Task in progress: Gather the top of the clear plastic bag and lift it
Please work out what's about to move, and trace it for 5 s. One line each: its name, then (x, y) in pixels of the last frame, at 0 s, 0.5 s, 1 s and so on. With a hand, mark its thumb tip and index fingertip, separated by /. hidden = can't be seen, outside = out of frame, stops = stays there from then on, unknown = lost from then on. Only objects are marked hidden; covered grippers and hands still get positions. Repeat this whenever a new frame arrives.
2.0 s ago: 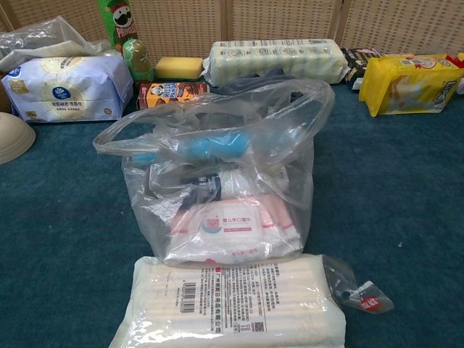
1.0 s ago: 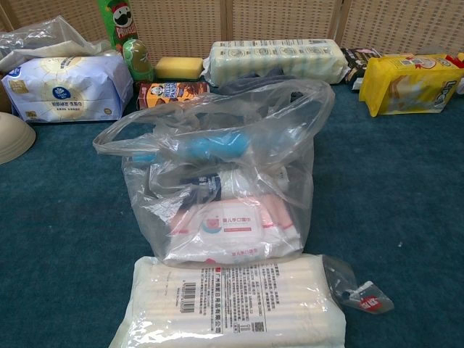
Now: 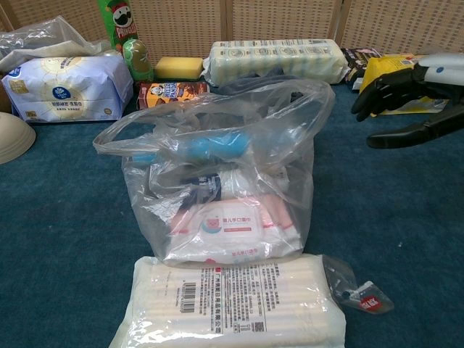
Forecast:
clear plastic bag: (220, 173) (218, 172) (218, 170) (220, 162) (222, 146) (227, 129) (232, 124) (234, 123) (238, 123) stops
left robot hand: outside outside outside outside outside outside (10, 103)/(61, 28) (61, 108)/(120, 36) (112, 92)/(161, 43) (147, 66)/(169, 40) (159, 39)/(160, 12)
right robot hand: (368, 141)/(353, 111) (285, 123)/(286, 106) (224, 64)/(225, 82) (206, 0)/(190, 36) (210, 0)/(185, 0) outside outside outside outside outside (298, 0)/(273, 0)

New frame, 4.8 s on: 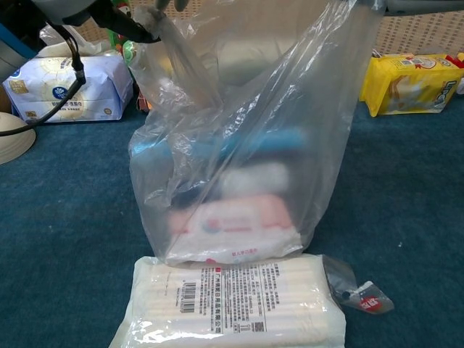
clear plastic bag: (243, 120) (235, 121) (228, 122) (224, 124) (224, 127) (222, 127) (223, 127) (223, 128) (221, 128) stops
right robot hand: (304, 0)/(279, 0) (289, 0)/(263, 0) (269, 0)/(243, 0) (245, 0)/(220, 0) (220, 0)/(195, 0) (202, 0)/(176, 0) (195, 0)/(168, 0) (184, 0)/(157, 0) (174, 0)/(146, 0) (166, 0)/(137, 0) (164, 0)/(136, 0)

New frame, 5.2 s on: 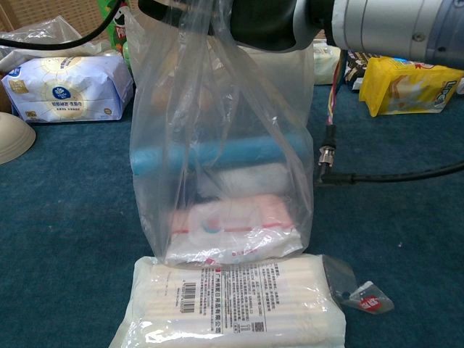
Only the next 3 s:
clear plastic bag: (221, 133) (227, 135) (231, 135) (242, 118) (274, 77) (325, 36) (260, 33)
blue roll: (218, 154) (218, 154) (219, 154) (231, 155) (267, 134) (327, 78) (255, 73)
pink and white wipes pack: (232, 231) (232, 231) (232, 231) (239, 218) (260, 179) (294, 123) (244, 117)
right robot hand: (165, 0)/(138, 0) (200, 0)/(191, 0) (223, 0)/(222, 0) outside outside outside outside

